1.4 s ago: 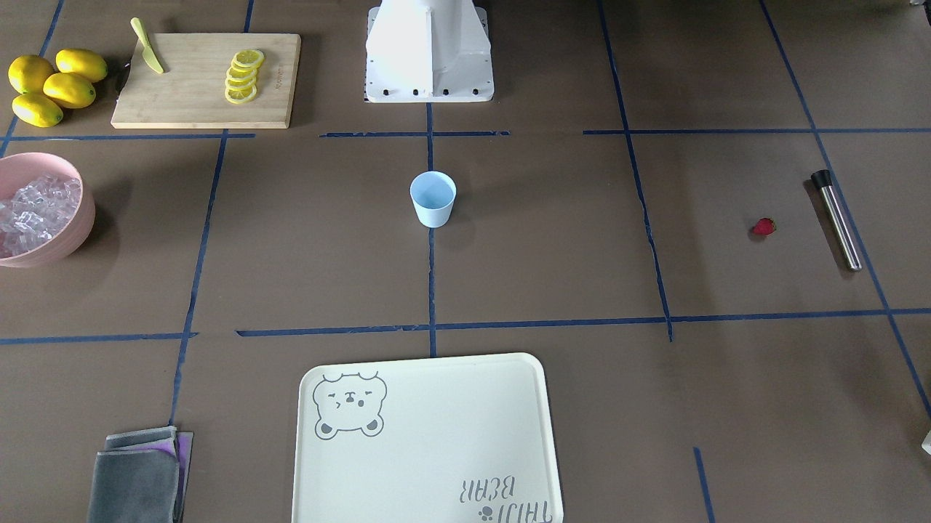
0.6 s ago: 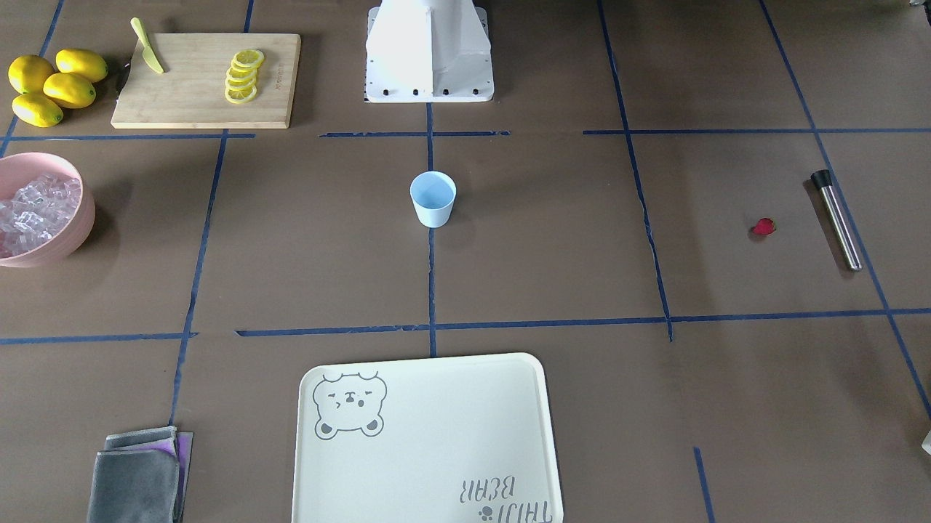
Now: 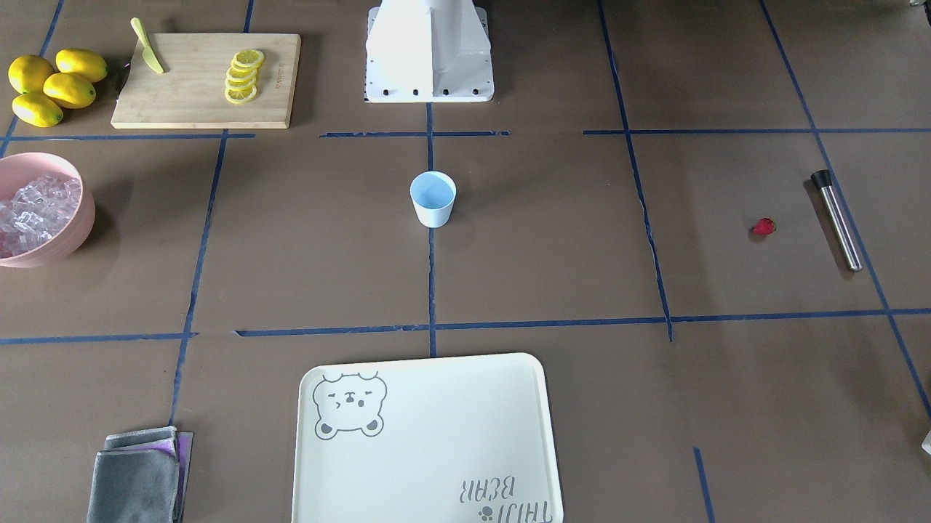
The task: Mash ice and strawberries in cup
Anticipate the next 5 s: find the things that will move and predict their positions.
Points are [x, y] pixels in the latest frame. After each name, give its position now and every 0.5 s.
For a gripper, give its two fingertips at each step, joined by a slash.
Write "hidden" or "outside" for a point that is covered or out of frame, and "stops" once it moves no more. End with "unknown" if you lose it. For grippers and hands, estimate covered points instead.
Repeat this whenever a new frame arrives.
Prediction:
robot's right gripper: outside outside outside outside outside [2, 211]/outside [12, 206]/outside stops

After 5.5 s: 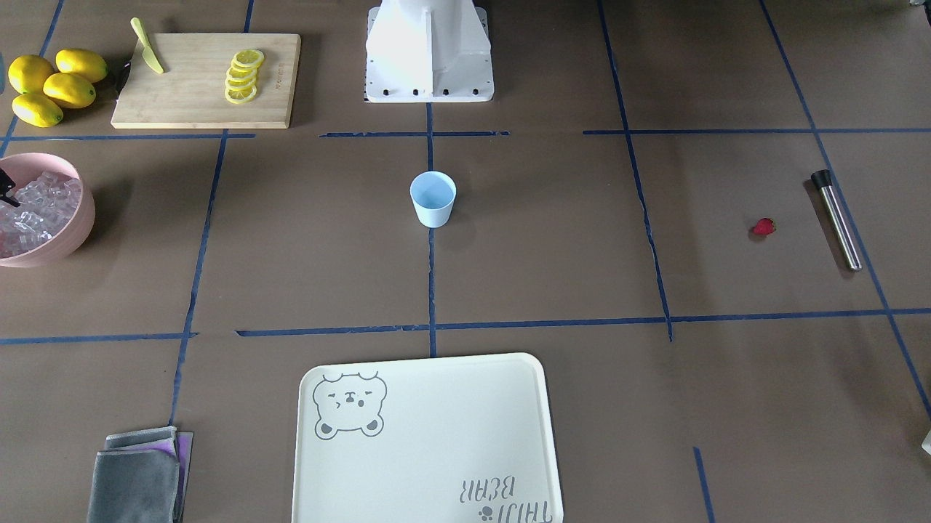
clear ice cube: [4, 208] [3, 209] [1, 209] hidden hidden [141, 208] [245, 194] [360, 178] [410, 174] [424, 175] [432, 176]
robot's right gripper: [19, 204]/outside [13, 209]/outside [7, 200]/outside outside outside [135, 206]/[118, 213] [318, 182]/[303, 187] [396, 173]/[382, 176] [428, 176]/[414, 179] [437, 176]/[423, 179] [443, 176]/[425, 180]

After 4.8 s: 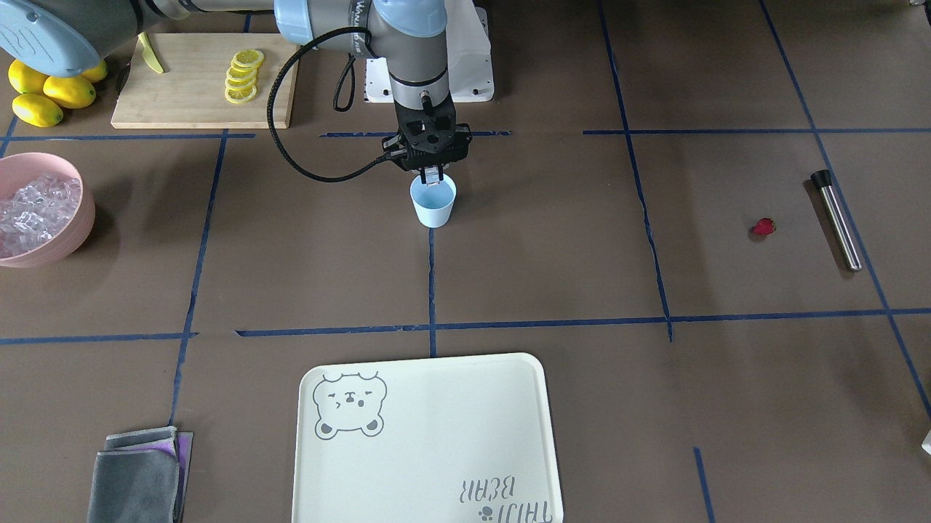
robot's right gripper: [441, 177]/[427, 180] [448, 175]/[421, 180] [431, 175]/[375, 186] [307, 173]/[244, 186] [160, 173]/[92, 184] [83, 172]/[20, 188] [48, 183]/outside [42, 184]/outside [55, 183]/[12, 198] [59, 185]/[25, 198] [57, 186]/[24, 198]

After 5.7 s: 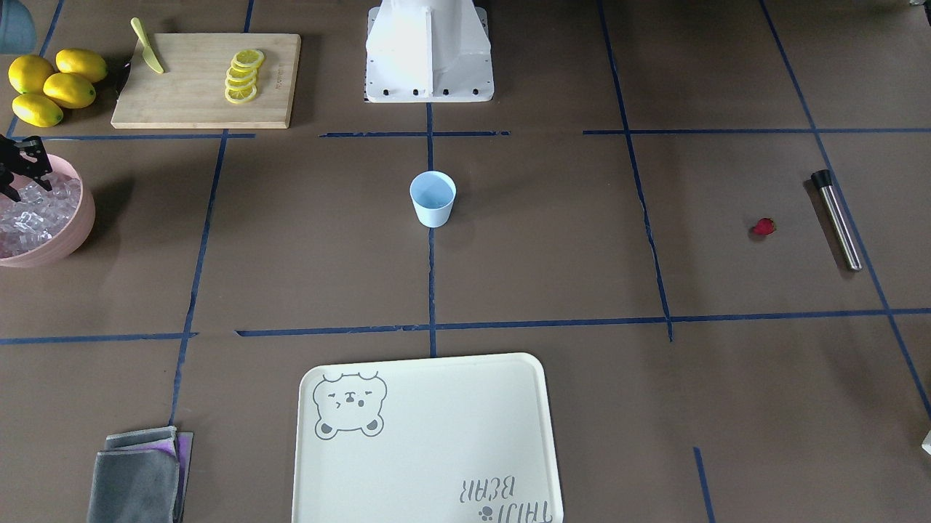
clear ice cube: [33, 195] [21, 193] [77, 192] [144, 190] [236, 188] [344, 186] [418, 186] [423, 192] [428, 198] stops
robot's right gripper: [52, 188]/[22, 198] [34, 191]/[21, 196] [22, 167]/[7, 172] [108, 180]/[93, 185] [282, 184]/[268, 189] [396, 185]/[383, 188] [430, 179]/[418, 182] [439, 176]/[427, 179] [446, 173]/[423, 178] [443, 170]/[389, 181] [312, 175]/[250, 187]

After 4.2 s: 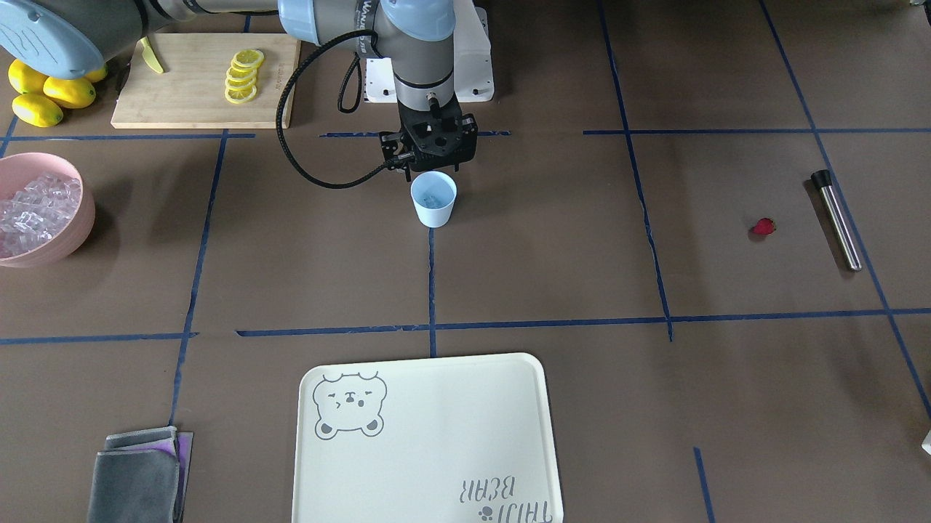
robot's right gripper: [454, 169]/[413, 178] [389, 173]/[330, 184] [224, 184]/[159, 198] [89, 186]/[22, 197] [42, 194]/outside [41, 214]/outside [42, 219]/outside [52, 217]/[5, 221] [55, 218]/[13, 221] stops

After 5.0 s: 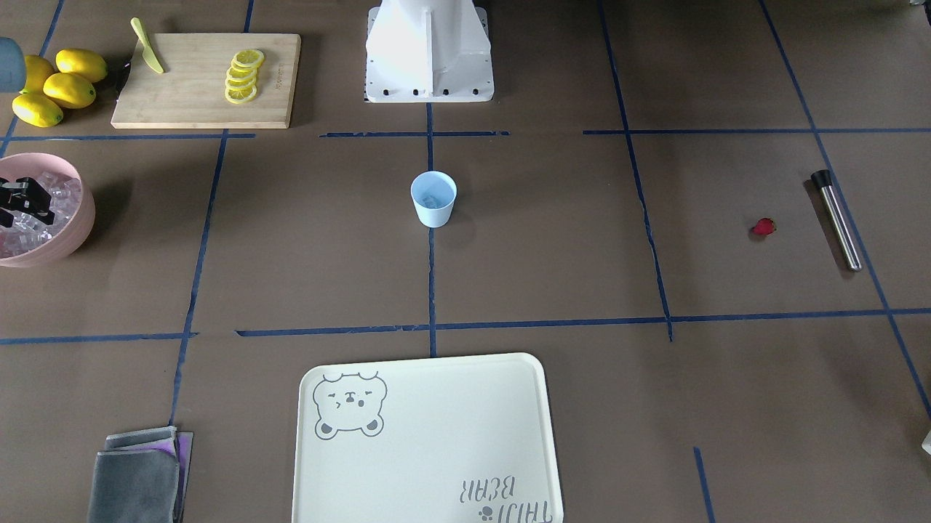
clear ice cube: [29, 222] [44, 217] [59, 212] [101, 208] [272, 206] [325, 199] [377, 192] [429, 185] [433, 189] [433, 194] [433, 199]
robot's left gripper: outside outside outside outside outside outside outside outside outside outside outside/[917, 190]
robot's right gripper: [54, 221]/[16, 224] [45, 222]/[26, 224] [36, 209]/[22, 211] [119, 212]/[104, 215] [288, 204]/[273, 206] [379, 185]/[366, 186] [424, 181]/[411, 182] [442, 188]/[429, 189] [449, 186]/[424, 189] [462, 175]/[408, 182] [408, 169]/[347, 177]

